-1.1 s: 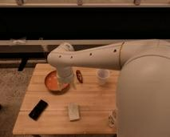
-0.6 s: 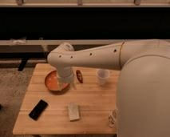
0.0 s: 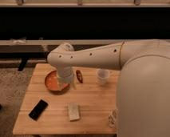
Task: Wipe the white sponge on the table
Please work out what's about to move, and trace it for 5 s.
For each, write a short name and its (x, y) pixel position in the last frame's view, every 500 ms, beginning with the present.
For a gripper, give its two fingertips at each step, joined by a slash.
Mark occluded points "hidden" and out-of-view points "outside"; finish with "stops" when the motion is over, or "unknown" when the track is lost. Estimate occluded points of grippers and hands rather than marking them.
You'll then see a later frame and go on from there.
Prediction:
white sponge: (74, 112) (74, 112) (74, 112) (74, 112) (74, 112) (74, 112) (74, 112) (74, 112) (74, 112) (74, 112) (76, 109)
robot's right gripper: (60, 90)/(77, 88) (60, 90)/(77, 88) (60, 90)/(77, 88) (60, 90)/(77, 88) (62, 95)/(78, 92) (65, 101)/(80, 98) (65, 107)/(80, 103) (66, 110)/(80, 106) (69, 111)/(77, 108) (74, 110)/(75, 109) (76, 107)/(77, 107)

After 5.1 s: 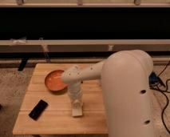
white sponge: (77, 108) (82, 97) (76, 98) (69, 105) (76, 109) (76, 107) (73, 104) (71, 102) (73, 105) (80, 107) (83, 104)
robot's right gripper: (77, 105)/(78, 105) (83, 95)/(84, 94) (76, 95)/(77, 95) (69, 102)/(70, 102) (75, 107)/(77, 107) (89, 102)/(90, 102) (85, 98)/(87, 98) (73, 97)/(74, 97) (68, 103)/(69, 103) (75, 107)/(85, 104) (76, 102)/(94, 99)

